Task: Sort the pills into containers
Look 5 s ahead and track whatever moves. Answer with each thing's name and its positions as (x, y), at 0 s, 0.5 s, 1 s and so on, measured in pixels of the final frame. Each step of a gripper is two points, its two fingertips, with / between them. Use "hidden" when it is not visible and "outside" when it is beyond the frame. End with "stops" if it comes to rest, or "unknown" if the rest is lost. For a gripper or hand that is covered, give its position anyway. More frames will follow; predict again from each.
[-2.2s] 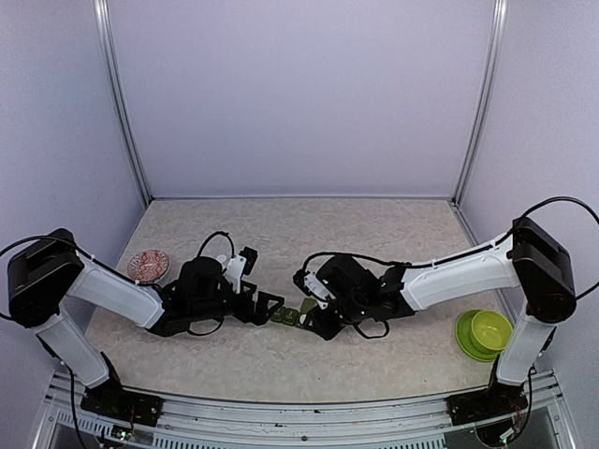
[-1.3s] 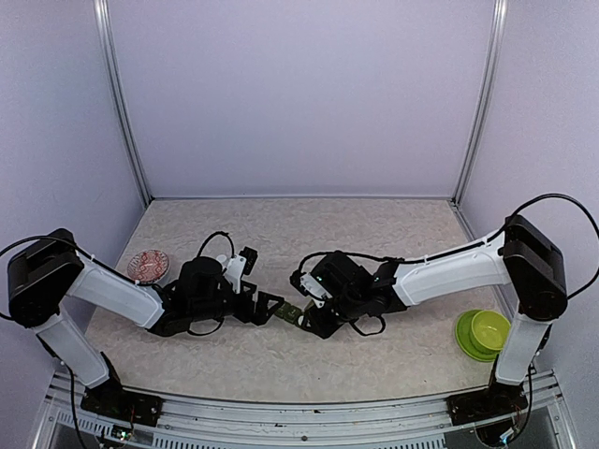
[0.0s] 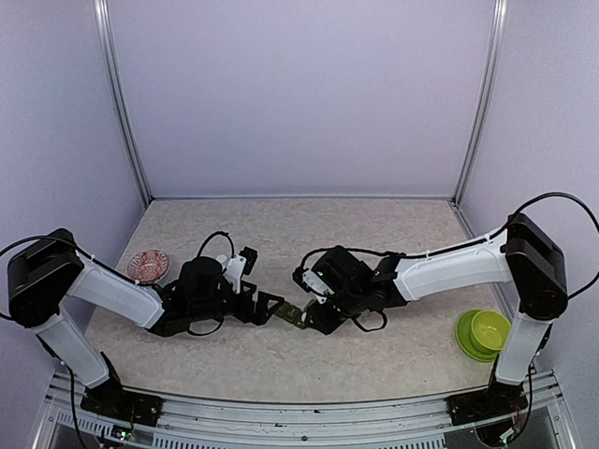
white pill bottle: (307, 314) (307, 315) (311, 316) (313, 315) (331, 300) (350, 284) (368, 268) (367, 273) (367, 278) (364, 282) (361, 285)
robot's left gripper: (256, 288)/(282, 301) (256, 288)/(282, 301) (256, 288)/(282, 301) (256, 288)/(282, 301) (255, 287)/(281, 299) (247, 279)/(275, 290) (234, 276)/(264, 284) (230, 295)/(252, 301) (237, 299)/(255, 305) (239, 302)/(253, 308) (241, 303)/(249, 306)
robot's right gripper: (308, 323)/(316, 317) (307, 322)/(314, 317) (310, 323)/(317, 316) (311, 321)/(317, 314) (335, 292)/(339, 283) (346, 279)/(350, 266) (360, 274)/(366, 263) (355, 280)/(361, 269) (360, 286)/(366, 275) stops

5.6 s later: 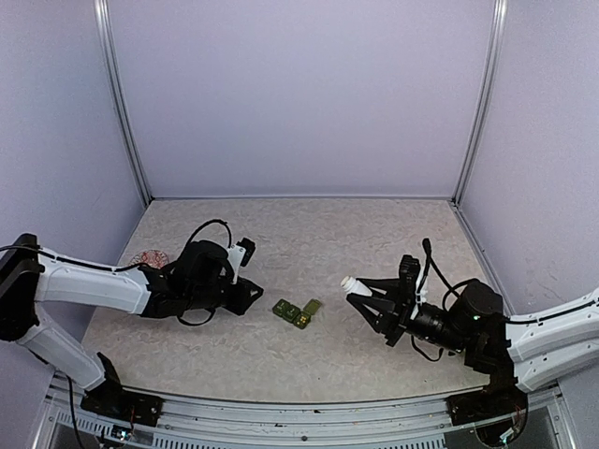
white pill bottle: (357, 289) (337, 292) (317, 293) (312, 290) (311, 288) (311, 287) (311, 287) (311, 287) (311, 286) (312, 286) (316, 288)
white bottle cap: hidden hidden (286, 271) (294, 279) (297, 278) (298, 277) (299, 277) stops
robot's left gripper: (253, 289)/(261, 292) (271, 271)/(276, 274) (282, 268)/(284, 270) (291, 277)/(293, 279) (294, 275)/(296, 277) (296, 271)/(298, 273) (294, 273)/(296, 275) (297, 273)/(299, 275) (295, 273)/(298, 274) (298, 274)/(299, 276) (300, 285)/(301, 293)
robot's right gripper: (349, 296)/(355, 285) (323, 303)/(329, 290) (306, 303)/(312, 290) (302, 298)/(309, 284) (301, 297)/(307, 284) (300, 297)/(307, 283) (302, 294)/(309, 281) (301, 294)/(308, 280) (298, 291)/(307, 278) (299, 293)/(308, 280) (305, 297)/(313, 284)

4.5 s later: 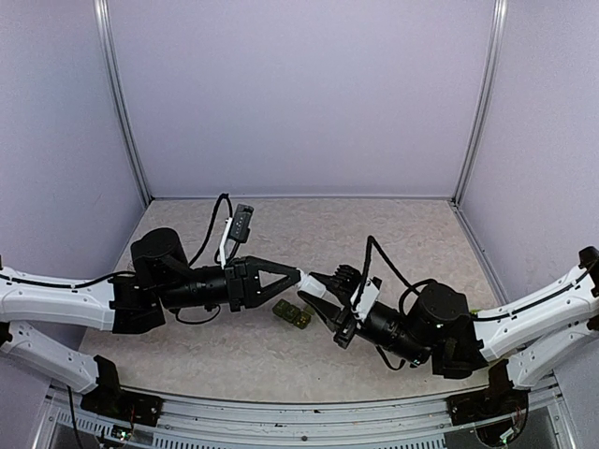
white pill bottle: (312, 286) (316, 288) (316, 288) (304, 285) (299, 285) (293, 290) (286, 295) (306, 278) (293, 289) (296, 286) (299, 283)
white bottle cap: (302, 278) (302, 280) (302, 281) (290, 278) (287, 277) (282, 282) (276, 288) (294, 270) (283, 282) (285, 279) (288, 276)
robot's left gripper: (298, 274)/(299, 276) (300, 285)/(301, 293) (283, 268)/(284, 289) (285, 275)/(293, 288) stops
robot's right gripper: (299, 293)/(308, 280) (305, 297)/(313, 284) (304, 297)/(312, 284) (291, 291)/(300, 278) (290, 292)/(300, 280) (282, 297)/(291, 285) (275, 303)/(284, 291) (297, 283)/(306, 271) (279, 297)/(288, 285) (268, 307)/(276, 294) (290, 286)/(299, 274)

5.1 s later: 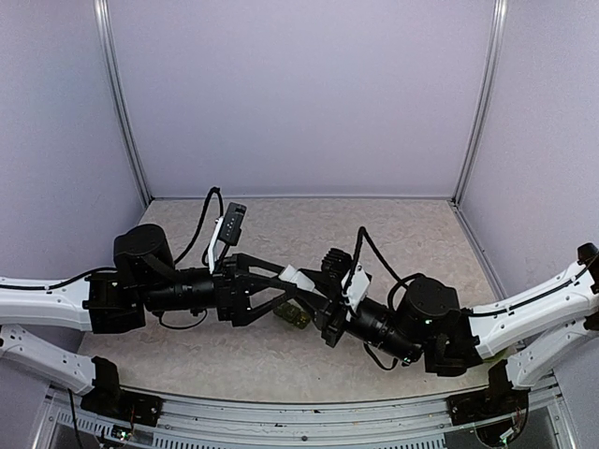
white pill bottle: (299, 283) (280, 296) (298, 292) (299, 295) (303, 297) (305, 298) (304, 305) (299, 304) (269, 270) (264, 266) (261, 266)
white bottle cap: (288, 275) (271, 290) (287, 284) (287, 290) (291, 290) (293, 291) (292, 297) (288, 296) (260, 264) (256, 261) (255, 260)
robot's left gripper: (288, 273)/(296, 290) (288, 274)/(297, 291) (280, 275)/(292, 288) (290, 284)/(295, 290) (293, 285)/(297, 290) (295, 287)/(297, 293) (296, 293)/(295, 301) (290, 288)/(291, 296) (258, 256)/(263, 261) (250, 263)/(257, 266) (247, 260)/(255, 263)
robot's right gripper: (288, 288)/(298, 276) (271, 303)/(280, 291) (288, 298)/(296, 285) (289, 302)/(297, 288) (294, 303)/(302, 289) (295, 304)/(302, 292) (294, 311)/(300, 300) (290, 327)/(315, 288) (325, 312)/(354, 278) (329, 315)/(359, 284) (331, 317)/(361, 287)

